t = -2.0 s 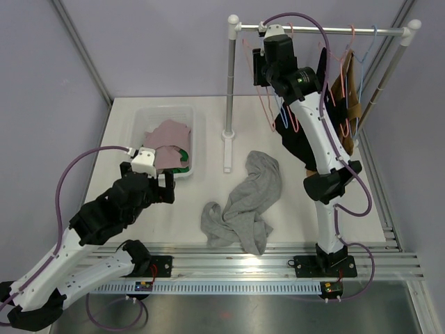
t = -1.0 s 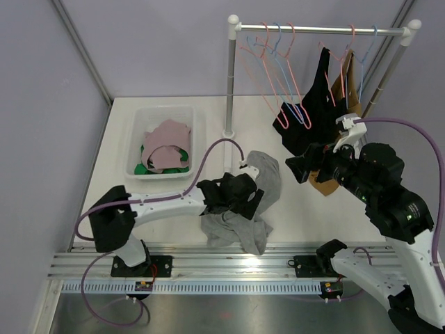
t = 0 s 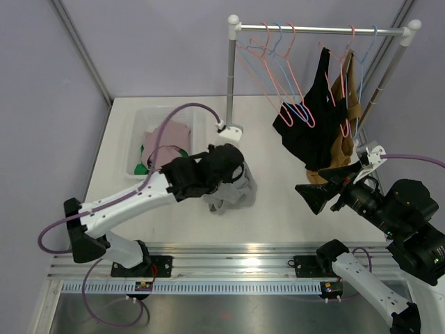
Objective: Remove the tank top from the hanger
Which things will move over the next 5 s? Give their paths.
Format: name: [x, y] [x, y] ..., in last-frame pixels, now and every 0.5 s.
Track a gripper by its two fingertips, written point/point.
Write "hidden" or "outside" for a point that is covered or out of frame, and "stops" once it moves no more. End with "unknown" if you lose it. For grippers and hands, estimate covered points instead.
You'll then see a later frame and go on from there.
grey tank top: [231, 186] [183, 151] [163, 131] [172, 134] stops
black tank top: [311, 124] [311, 124] [311, 124] [311, 124] [311, 124] [310, 123] [309, 122] [307, 129] [302, 161] [299, 178] [286, 183]
pink hanger: [339, 79] [339, 79] [339, 79] [339, 79] [339, 79] [337, 78] [334, 79] [333, 102] [329, 165] [315, 193] [301, 195]
pink hanger: [265, 77] [264, 77] [264, 77] [265, 78] [265, 78] [264, 78] [262, 77] [262, 78] [261, 79] [258, 79] [255, 78]
robot's left gripper: [226, 164]/[227, 164] [153, 101]/[153, 101] [149, 97]/[163, 97] [142, 137]/[171, 137] [143, 180]/[169, 183] [148, 177]/[173, 180] [149, 176]/[174, 180] [150, 171]/[175, 174] [215, 148]/[240, 163] [270, 150]/[289, 165] [273, 155]/[273, 155]
robot's right gripper: [297, 184]/[318, 171] [303, 178]/[326, 166] [303, 148]/[332, 146] [326, 85]/[358, 90] [338, 78]/[357, 78] [338, 82]/[339, 82] [332, 75]/[332, 75] [336, 106]/[336, 106] [329, 173]/[329, 173] [314, 196]/[314, 196] [311, 201]/[311, 201]

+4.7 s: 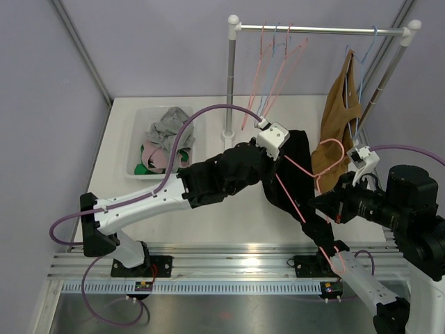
black tank top: [296, 182] [277, 183] [258, 185] [255, 207] [253, 209] stops
pink hanger: [311, 194] [291, 195] [271, 191] [269, 119] [293, 116] [310, 109] [304, 77] [290, 81] [281, 82] [273, 80] [268, 76]
blue hanger: [271, 77] [269, 75] [268, 74] [270, 76] [271, 77] [272, 78] [272, 78] [272, 80] [268, 81] [261, 80] [260, 76]
pink hanger: [282, 79] [281, 77] [279, 75] [280, 77] [281, 79] [282, 79] [283, 80] [280, 80] [272, 81] [265, 80] [263, 77]
robot's left gripper: [277, 155]/[282, 159] [241, 149]/[241, 149] [181, 139]/[181, 139] [222, 197]/[222, 197] [192, 184]/[209, 190] [170, 183]/[195, 195] [166, 189]/[190, 200] [166, 189]/[190, 200] [165, 188]/[189, 199] [165, 188]/[190, 198] [198, 189]/[222, 198]
robot's right gripper: [311, 200]/[311, 200] [305, 203]/[305, 203] [287, 203]/[287, 203] [277, 142]/[277, 142] [318, 145]/[318, 145] [309, 104]/[309, 104] [304, 70]/[304, 70] [289, 80]/[289, 80] [274, 81]/[274, 81] [268, 82]/[278, 81] [295, 99]/[327, 96]

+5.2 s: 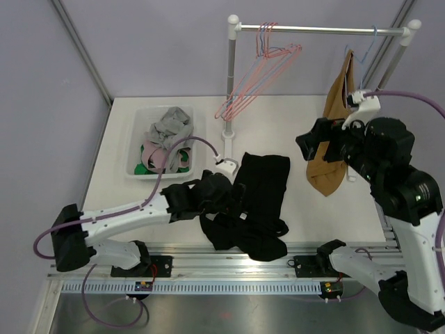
black tank top: [251, 209] [251, 209] [242, 207] [197, 164] [152, 133] [159, 138] stops
pink hanger: [264, 75] [268, 74] [265, 77] [266, 79] [271, 80] stops
blue hanger: [357, 83] [357, 83] [357, 83] [357, 83] [357, 83] [357, 83] [357, 83] [357, 83] [356, 83] [351, 83] [345, 83]
pink hanger: [254, 74] [255, 72] [255, 76] [256, 78] [260, 79] stops
blue hanger: [259, 74] [262, 72] [259, 76] [261, 77] [265, 78] stops
pink hanger: [261, 75] [266, 73] [262, 77] [263, 78] [269, 79] stops
robot's left gripper: [217, 194]/[240, 204] [240, 203]/[260, 212] [239, 201]/[239, 201] [185, 135]/[186, 135] [146, 99]/[146, 99] [170, 138]/[170, 138] [149, 116]/[169, 111] [141, 153]/[168, 153] [147, 182]/[171, 185] [153, 181]/[176, 187] [154, 181]/[177, 187]
robot's right gripper: [298, 138]/[326, 134] [288, 173]/[310, 167] [293, 177]/[315, 168] [295, 176]/[317, 166] [292, 172]/[315, 163] [293, 161]/[317, 156] [317, 136]/[347, 139] [342, 95]/[376, 101] [350, 85]/[370, 88] [350, 85]/[352, 86] [348, 79]/[348, 79]

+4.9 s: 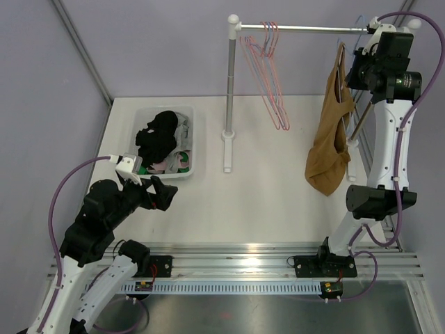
brown tank top: [332, 131] [319, 144] [307, 175] [298, 194] [294, 198] [280, 196] [267, 206] [258, 212] [251, 214] stops
blue hanger: [347, 79] [331, 115] [316, 167] [301, 194] [295, 199] [284, 199] [268, 187] [284, 168] [314, 147] [313, 111] [295, 79]
robot's left gripper: [154, 181]/[177, 187] [153, 179]/[176, 184] [187, 151]/[209, 160] [240, 160]/[263, 173] [257, 164]/[259, 165] [229, 158]/[230, 159] [206, 163]/[206, 163] [237, 218]/[237, 218] [196, 183]/[197, 183] [183, 184]/[207, 190] [167, 194]/[189, 204]
robot's right gripper: [348, 79]/[348, 79] [336, 108]/[336, 108] [317, 173]/[317, 173] [302, 203]/[302, 203] [299, 208]/[299, 208] [294, 208]/[294, 208] [284, 207]/[284, 207] [290, 157]/[290, 157] [328, 145]/[328, 145] [306, 111]/[306, 111] [299, 71]/[299, 71]

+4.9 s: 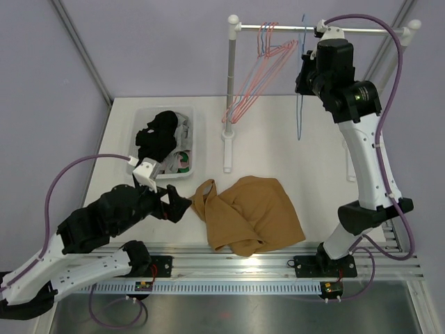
brown tank top: [248, 215] [248, 215] [248, 215] [248, 215] [248, 215] [254, 216] [228, 202] [187, 167] [155, 137] [162, 142] [159, 138]
blue hanger: [300, 80] [281, 76] [268, 77] stops
robot's left gripper: [168, 191]/[191, 201] [166, 196]/[187, 207] [165, 196]/[187, 207] [179, 192]/[203, 201] [222, 207]/[243, 218] [241, 222]/[245, 224] [225, 194]/[225, 194] [159, 136]/[160, 136] [153, 104]/[153, 104] [164, 136]/[164, 136] [139, 110]/[164, 102]
robot's right gripper: [300, 80]/[300, 80] [283, 80]/[283, 80] [267, 79]/[267, 79] [271, 81]/[297, 83] [290, 139]/[316, 136] [288, 174]/[309, 164] [293, 180]/[313, 168] [298, 180]/[318, 166] [294, 179]/[313, 164] [285, 184]/[302, 170] [291, 174]/[311, 163]

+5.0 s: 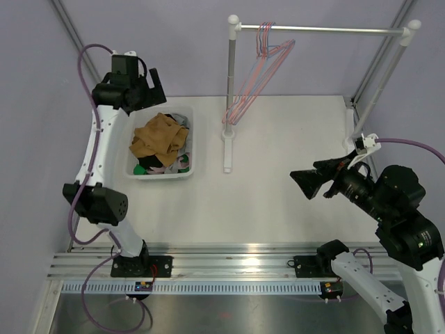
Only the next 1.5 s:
robot's left gripper: [137, 107]/[162, 99] [102, 161]/[132, 153] [100, 198]/[130, 193] [105, 200]/[135, 197]
robot's right gripper: [292, 171]/[314, 162] [313, 163]/[343, 164] [323, 172]/[354, 172] [326, 176]/[358, 175]

